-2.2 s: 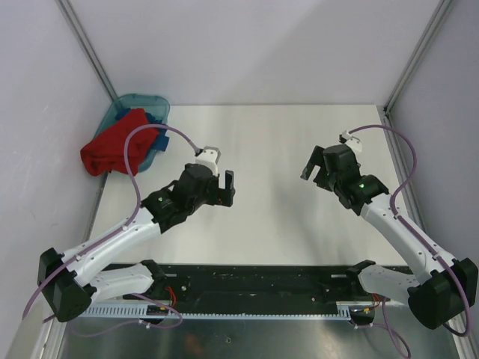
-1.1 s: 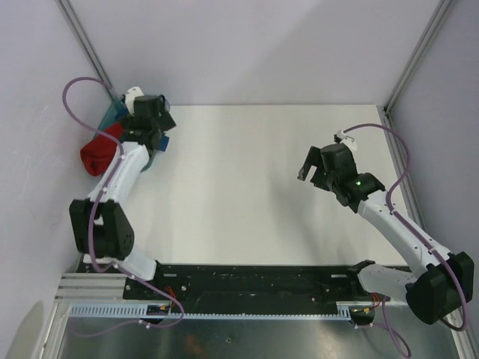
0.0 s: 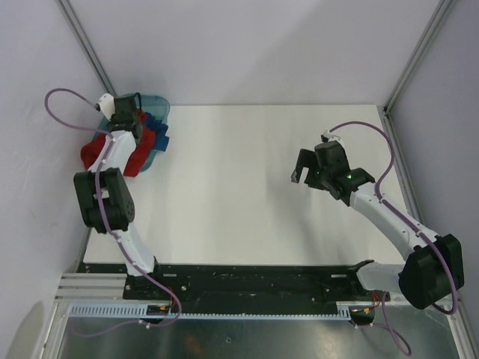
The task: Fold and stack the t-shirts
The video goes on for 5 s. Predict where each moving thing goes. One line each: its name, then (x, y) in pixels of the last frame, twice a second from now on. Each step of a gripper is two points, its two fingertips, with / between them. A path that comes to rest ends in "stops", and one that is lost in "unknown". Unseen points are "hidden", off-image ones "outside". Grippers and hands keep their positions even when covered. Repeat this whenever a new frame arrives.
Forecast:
red t-shirt: (121, 147) (178, 115) (222, 150) (259, 187) (262, 190) (262, 190) (262, 190) (262, 190) (268, 189) (284, 185) (284, 185)
robot's left gripper: (131, 130)/(131, 130) (160, 98)/(160, 98) (242, 143)/(255, 144) (227, 162)/(245, 163) (230, 198)/(243, 198) (260, 187)/(270, 189) (261, 187)/(265, 187) (245, 186)/(245, 186) (209, 187)/(209, 187) (197, 185)/(197, 185) (206, 193)/(206, 193)
robot's right gripper: (293, 176)/(317, 182) (296, 172)/(320, 179) (317, 167)/(342, 177) (298, 190)/(322, 195) (287, 204)/(307, 208) (304, 203)/(323, 210) (296, 202)/(315, 209) (287, 203)/(305, 208) (301, 190)/(301, 190) (325, 171)/(331, 174) (279, 184)/(292, 186)

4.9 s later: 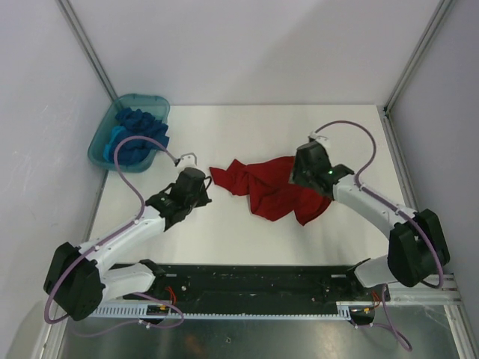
red t-shirt: (284, 185) (284, 185) (286, 184) (288, 184) (289, 184) (289, 184) (289, 184) (292, 183) (259, 162) (250, 152) (260, 139)
robot's left gripper: (205, 193)/(205, 193) (205, 192)/(205, 192) (210, 192)/(210, 192) (222, 181)/(231, 178) (220, 186)/(231, 183) (209, 190)/(222, 185) (212, 189)/(225, 184) (219, 175)/(219, 175) (165, 100)/(165, 100) (152, 101)/(152, 101) (190, 54)/(190, 54)
robot's right gripper: (293, 178)/(305, 180) (258, 204)/(273, 204) (275, 206)/(275, 206) (340, 179)/(340, 179) (341, 186)/(341, 186) (339, 189)/(339, 189) (338, 190)/(338, 190) (340, 187)/(340, 187) (371, 129)/(371, 129) (391, 112)/(391, 112) (356, 95)/(356, 95)

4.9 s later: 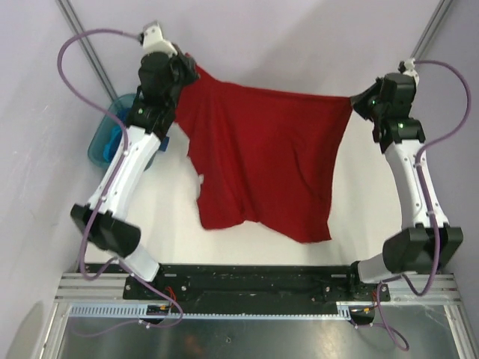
red t-shirt: (260, 153) (258, 75) (264, 155) (262, 171) (262, 171) (262, 171) (259, 170) (255, 159) (251, 154) (249, 139) (249, 106)
robot's left gripper: (190, 58)/(190, 58) (141, 18)/(141, 18) (207, 207)/(213, 205) (195, 185)/(203, 180) (187, 194)/(195, 190) (189, 195)/(191, 194) (175, 203)/(175, 203) (172, 191)/(172, 191) (122, 120)/(122, 120) (152, 20)/(152, 20) (145, 26)/(145, 26)
robot's right gripper: (355, 98)/(355, 98) (400, 66)/(400, 66) (344, 199)/(344, 199) (341, 202)/(341, 202) (341, 201)/(341, 201) (340, 200)/(340, 200) (341, 199)/(341, 199) (350, 186)/(350, 186) (406, 120)/(406, 120) (396, 71)/(396, 71) (409, 48)/(409, 48)

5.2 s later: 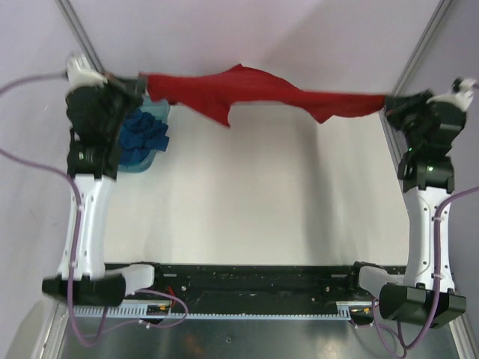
red t-shirt: (249, 93) (250, 168) (252, 182) (252, 182) (252, 182) (251, 180) (251, 177) (251, 176) (251, 173) stops
robot's left gripper: (144, 77)/(144, 77) (176, 203)/(177, 201) (187, 202)/(194, 197) (190, 216)/(199, 211) (195, 220)/(203, 218) (201, 213)/(201, 213) (190, 206)/(190, 206) (175, 182)/(175, 182) (177, 161)/(177, 161) (170, 149)/(170, 149) (172, 146)/(172, 146)
robot's right gripper: (388, 97)/(388, 97) (341, 199)/(344, 203) (326, 189)/(335, 195) (297, 206)/(307, 208) (306, 206)/(316, 209) (308, 200)/(318, 204) (311, 194)/(321, 199) (322, 199)/(333, 205) (334, 219)/(339, 224) (328, 229)/(333, 234) (324, 226)/(330, 231)

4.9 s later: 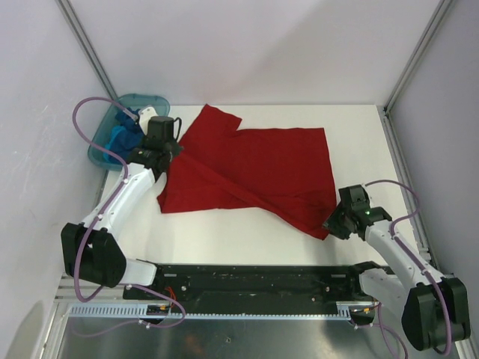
robot's left gripper: (171, 147)/(171, 147) (171, 146)/(171, 146) (170, 146)/(170, 146) (166, 151)/(166, 151) (157, 176)/(157, 176) (164, 163)/(164, 163) (159, 180)/(159, 180) (162, 187)/(162, 187) (161, 189)/(161, 189) (162, 194)/(162, 194) (156, 202)/(156, 202)
robot's right gripper: (324, 227)/(330, 231) (323, 230)/(329, 235) (322, 235)/(326, 238) (337, 221)/(337, 221) (339, 224)/(339, 225) (333, 213)/(335, 215) (341, 213)/(341, 213) (333, 214)/(339, 219) (334, 211)/(337, 214) (334, 214)/(334, 214) (348, 213)/(348, 213)

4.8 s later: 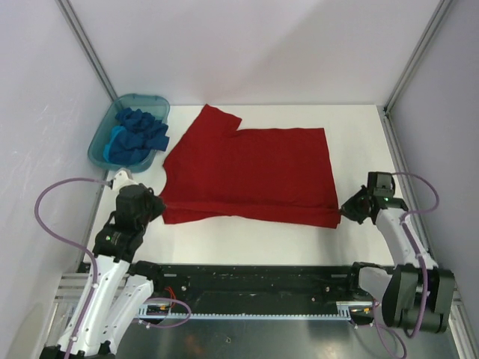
robot's left gripper: (160, 198)/(160, 198) (156, 207)/(156, 207) (158, 209)/(158, 209) (164, 173)/(164, 173) (165, 159)/(165, 159) (178, 149)/(178, 149) (184, 145)/(184, 145) (182, 149)/(195, 144) (168, 188)/(175, 184) (156, 202)/(162, 196) (156, 204)/(162, 199)
robot's right gripper: (340, 211)/(340, 211) (350, 215)/(350, 215) (339, 209)/(339, 209) (338, 185)/(338, 185) (330, 177)/(330, 177) (329, 177)/(329, 177) (332, 179)/(332, 179) (331, 176)/(338, 182) (326, 181)/(331, 184) (332, 204)/(336, 207) (333, 205)/(338, 208)

